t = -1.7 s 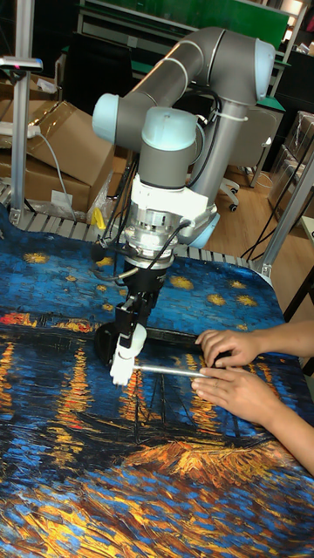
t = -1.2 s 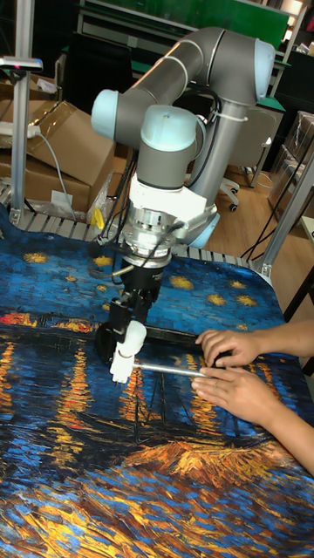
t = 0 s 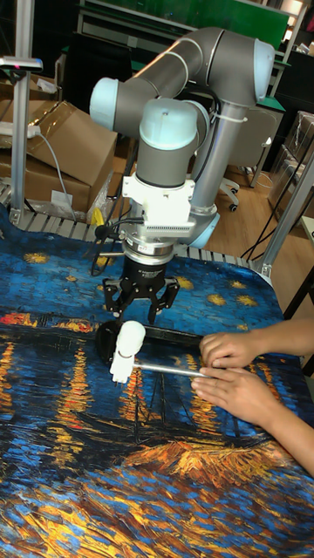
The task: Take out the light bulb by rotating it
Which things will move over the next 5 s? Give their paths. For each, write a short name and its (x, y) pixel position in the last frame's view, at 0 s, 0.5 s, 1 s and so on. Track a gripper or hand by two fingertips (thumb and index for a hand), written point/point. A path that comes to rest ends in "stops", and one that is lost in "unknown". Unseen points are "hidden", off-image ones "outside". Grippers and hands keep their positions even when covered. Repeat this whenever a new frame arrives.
white light bulb: (131, 338) (132, 334) (132, 331) (132, 331) (131, 332) (131, 333) (130, 335) (132, 336) (133, 337) (134, 339) (133, 343)
black two-finger gripper: (118, 327)/(152, 323) (118, 330)/(149, 329) (117, 332)/(148, 333) (117, 332)/(147, 333) (117, 332)/(147, 333) (117, 333)/(147, 334) (116, 333)/(148, 335) (118, 335)/(148, 335) (121, 337)/(147, 334) (124, 341)/(143, 333) (126, 345)/(140, 333)

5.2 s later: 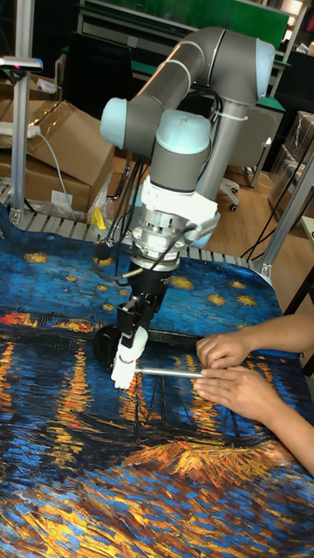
white light bulb: (133, 344) (131, 342) (130, 341) (130, 340) (130, 340) (131, 338) (132, 337) (132, 338) (131, 340) (133, 343) (133, 344)
black two-finger gripper: (127, 347)/(139, 333) (122, 349)/(136, 332) (113, 346)/(130, 329) (111, 338)/(135, 325) (115, 331)/(147, 324) (116, 334)/(148, 330) (117, 336)/(148, 336) (117, 338)/(147, 338) (117, 339)/(147, 340) (118, 341)/(148, 341) (119, 342)/(148, 341)

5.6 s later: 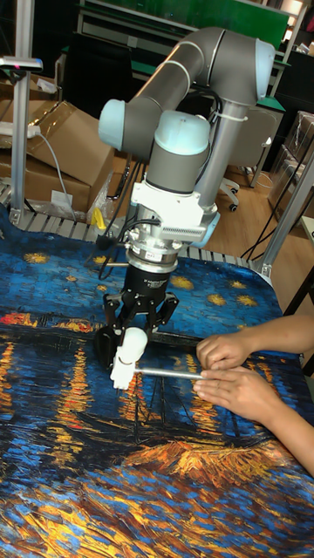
white light bulb: (133, 345) (133, 346) (134, 347) (135, 349) (136, 352) (136, 353) (134, 350) (132, 348) (131, 348) (132, 346) (133, 345)
black two-finger gripper: (119, 344)/(148, 341) (120, 346)/(148, 342) (121, 347)/(148, 342) (123, 352)/(146, 343) (127, 356)/(144, 343) (126, 357)/(141, 341) (118, 352)/(136, 337) (112, 344)/(134, 332) (111, 330)/(141, 323) (114, 332)/(144, 328) (117, 333)/(147, 333)
human hand on the left: (211, 367)/(207, 368) (211, 367)/(207, 368) (211, 367)/(207, 368) (211, 367)/(206, 368) (211, 367)/(206, 368) (211, 367)/(206, 368) (212, 366)/(208, 367) (205, 367)/(198, 364) (161, 371)/(141, 354) (180, 368)/(166, 360) (198, 366)/(190, 366)

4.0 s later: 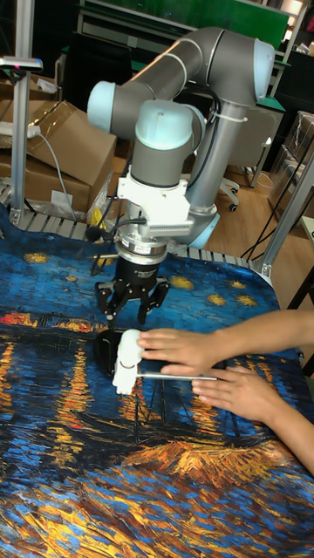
white light bulb: (131, 348) (132, 346) (133, 345) (133, 344) (134, 343) (134, 343) (134, 342) (133, 343) (133, 345) (133, 347) (133, 348)
black two-finger gripper: (111, 330)/(141, 323) (114, 332)/(144, 328) (117, 333)/(147, 333) (118, 334)/(149, 337) (118, 336)/(149, 339) (118, 337)/(149, 341) (118, 338)/(149, 342) (119, 340)/(148, 343) (119, 342)/(149, 344) (119, 345)/(149, 346) (120, 347)/(149, 347)
human hand on the left: (161, 371)/(141, 354) (180, 368)/(166, 360) (198, 366)/(190, 366) (209, 365)/(205, 370) stops
human hand on the right: (226, 368)/(201, 371) (228, 368)/(204, 371) (230, 368)/(206, 371) stops

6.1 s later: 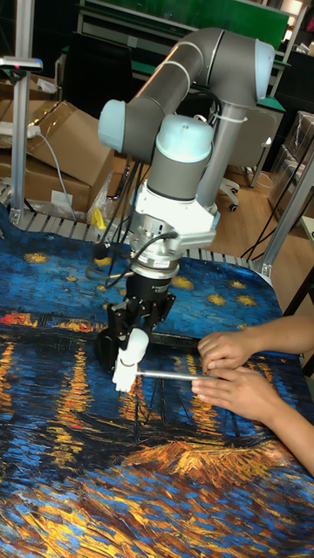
black two-finger gripper: (123, 349)/(145, 341) (123, 349)/(143, 339) (123, 349)/(140, 337) (123, 350)/(137, 335) (122, 350)/(136, 334) (121, 349)/(137, 334) (120, 344)/(141, 334) (118, 340)/(146, 334) (118, 338)/(149, 336) (119, 341)/(151, 340) (119, 343)/(151, 343)

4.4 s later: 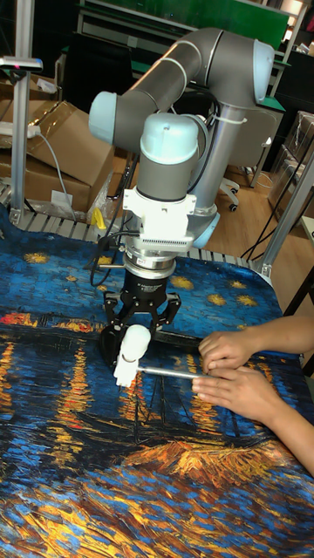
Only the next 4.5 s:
black two-finger gripper: (119, 340)/(152, 340) (119, 342)/(151, 343) (119, 344)/(150, 346) (119, 346)/(150, 347) (120, 348)/(151, 348) (121, 349)/(151, 348) (121, 351)/(150, 347) (121, 352)/(150, 346) (122, 352)/(149, 345) (123, 352)/(147, 343)

